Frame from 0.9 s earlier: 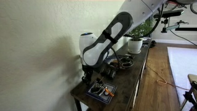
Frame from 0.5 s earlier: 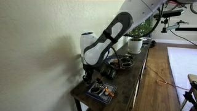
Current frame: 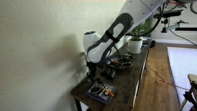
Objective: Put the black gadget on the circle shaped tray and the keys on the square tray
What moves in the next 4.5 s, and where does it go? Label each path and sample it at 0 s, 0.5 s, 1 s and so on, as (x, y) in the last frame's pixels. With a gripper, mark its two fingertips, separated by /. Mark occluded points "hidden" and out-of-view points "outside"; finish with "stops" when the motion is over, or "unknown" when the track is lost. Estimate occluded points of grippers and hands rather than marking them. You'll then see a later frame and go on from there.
keys with blue tag: (90, 80) (92, 76) (94, 74) (96, 72) (96, 74) (96, 78) (96, 81) (98, 85) (99, 87) (98, 87)
gripper: (94, 76)/(92, 80) (98, 74)/(97, 77) (100, 71)/(99, 75) (99, 67)/(97, 70) (98, 64)/(96, 68) (97, 68)/(95, 71) (98, 74)/(97, 79) (102, 80)/(102, 85) (102, 80)/(102, 87) (101, 74)/(99, 84)

